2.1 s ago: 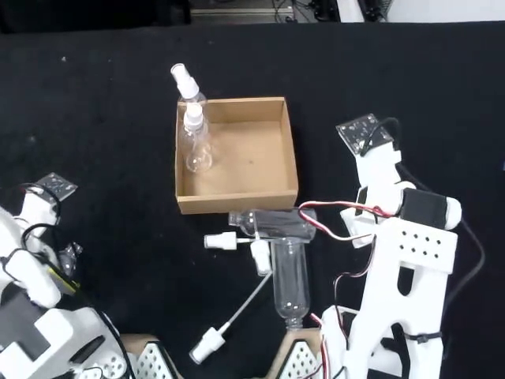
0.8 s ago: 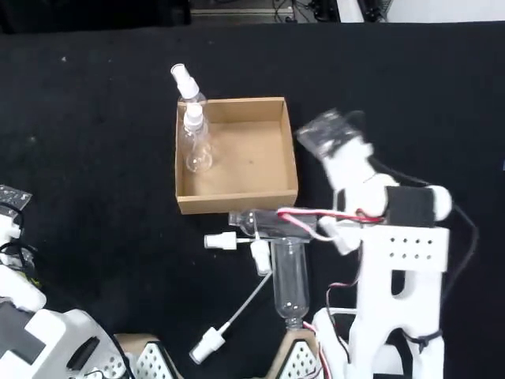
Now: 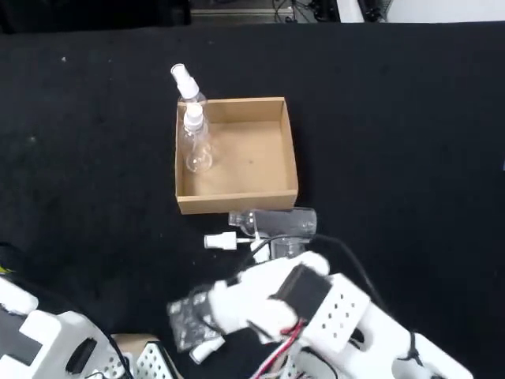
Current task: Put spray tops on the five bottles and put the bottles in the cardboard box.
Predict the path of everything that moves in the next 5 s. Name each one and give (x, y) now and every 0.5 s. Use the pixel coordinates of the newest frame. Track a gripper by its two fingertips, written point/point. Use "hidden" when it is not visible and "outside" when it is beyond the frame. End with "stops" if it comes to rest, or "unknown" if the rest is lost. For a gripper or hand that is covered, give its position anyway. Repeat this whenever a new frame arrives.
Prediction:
clear plastic bottle: hidden hidden hidden hidden hidden hidden hidden hidden (138, 164) (158, 170) (178, 175)
white spray top: (219, 333) (219, 333) (219, 333) hidden hidden hidden (245, 147) (251, 114) (249, 85) (234, 62) (219, 39)
left gripper: (0, 254)/(15, 272) outside outside outside outside outside outside outside (121, 155)/(168, 157) (140, 158)/(187, 162) (160, 161)/(206, 167)
right gripper: (246, 324)/(246, 302) (228, 339)/(223, 317) (215, 351)/(205, 332) (212, 348)/(203, 332) (197, 329)/(193, 314) (180, 227)/(189, 208) (229, 153)/(257, 141) (232, 120)/(267, 108) (227, 91)/(266, 80) (211, 69)/(251, 61) (194, 47)/(235, 42)

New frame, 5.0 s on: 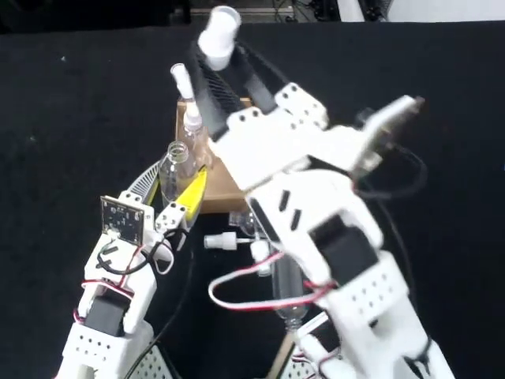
clear plastic bottle: (178, 175) (178, 175) (178, 175) (178, 175) (178, 175) (178, 175) (178, 175) (176, 171) (175, 168) stops
white spray top: (219, 39) (208, 49) (197, 59) (185, 68) (180, 77) (181, 109) (180, 143) (176, 139) (173, 136) stops
left gripper: (160, 161)/(206, 167) (160, 161)/(206, 167) (160, 161)/(206, 167) (160, 161)/(206, 167) (160, 161)/(206, 167) (160, 161)/(206, 167) (160, 161)/(206, 167) (158, 154)/(204, 159) (156, 149)/(203, 153) (155, 145)/(203, 150) (155, 144)/(203, 149)
right gripper: (194, 47)/(235, 42) (185, 56)/(223, 51) (175, 65)/(211, 61) (165, 73)/(199, 69) (160, 85)/(194, 77) (170, 104)/(199, 92) (225, 124)/(247, 110) (266, 145)/(287, 137) (288, 157)/(308, 153) stops

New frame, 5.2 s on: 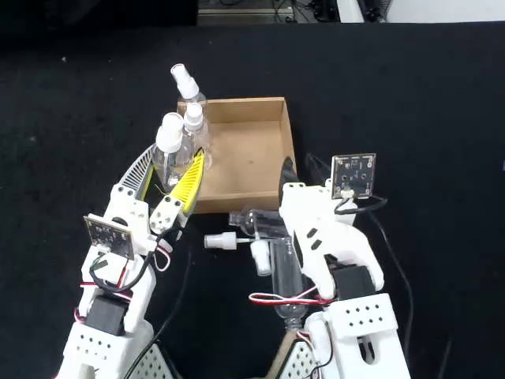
clear plastic bottle: (174, 164) (174, 159) (181, 156) (190, 156) (192, 156) (192, 156) (191, 154) (190, 152) (178, 149) (111, 153) (25, 167)
white spray top: (170, 135) (171, 130) (179, 125) (191, 120) (194, 120) (195, 123) (193, 121) (192, 118) (178, 112) (102, 112) (6, 131)
left gripper: (155, 144)/(203, 149) (156, 139)/(202, 143) (163, 138)/(206, 142) (174, 138)/(213, 143) (178, 136)/(216, 141) (179, 137)/(217, 141) (178, 134)/(216, 139) (178, 132)/(215, 137) (163, 128)/(203, 133) (91, 133)/(136, 133) (3, 169)/(34, 161)

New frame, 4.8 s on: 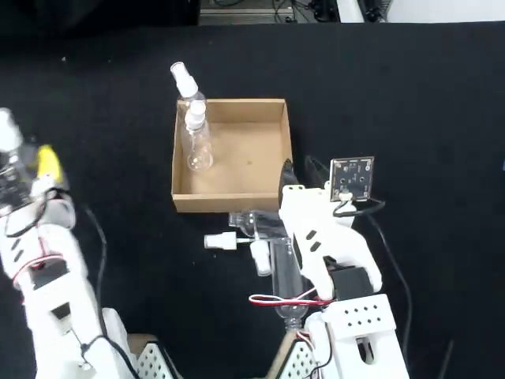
left gripper: (4, 150)/(47, 146) (1, 206)/(8, 192) (0, 223)/(0, 206) (0, 231)/(0, 213) (0, 238)/(0, 222) (0, 238)/(0, 218) (0, 235)/(0, 215) (0, 233)/(0, 214) (0, 231)/(0, 212) (0, 229)/(0, 210) (0, 227)/(0, 208)

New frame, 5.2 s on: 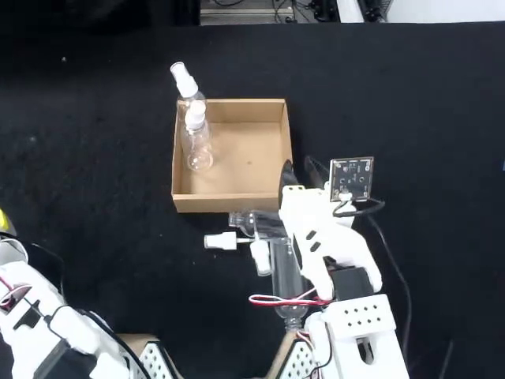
clear plastic bottle: hidden hidden hidden hidden hidden hidden hidden hidden (16, 202) (71, 177) (132, 167)
white spray top: hidden hidden hidden hidden hidden hidden hidden hidden hidden (52, 156) (107, 153)
left gripper: (0, 226)/(0, 208) (0, 226)/(0, 208) (0, 227)/(0, 208) (0, 229)/(0, 211) (0, 230)/(0, 212) (0, 230)/(0, 213) (0, 230)/(0, 214) (0, 232)/(0, 219) (0, 195)/(6, 181) (34, 160)/(73, 144) (98, 150)/(149, 140)

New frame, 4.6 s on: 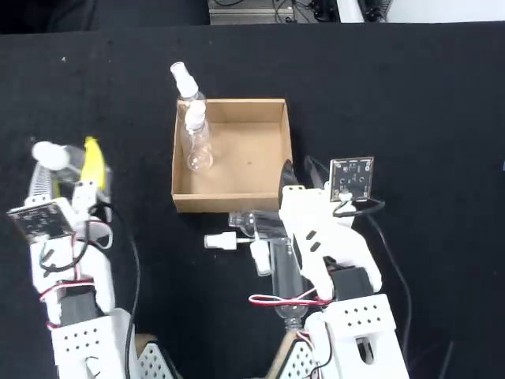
clear plastic bottle: (84, 171) (144, 166) (170, 160) (174, 166) (179, 171) (183, 172) (184, 173) (186, 175) stops
white spray top: (52, 156) (121, 152) (145, 148) (158, 147) (170, 146) (173, 146) (175, 147) (177, 150) (180, 153) stops
left gripper: (43, 153)/(90, 137) (111, 149)/(164, 141) (136, 148)/(191, 137) (149, 146)/(198, 144) (161, 145)/(203, 149) (167, 146)/(206, 151) (167, 147)/(209, 153) (167, 147)/(210, 153) (167, 147)/(212, 153) (162, 164)/(208, 171) (155, 188)/(200, 197)

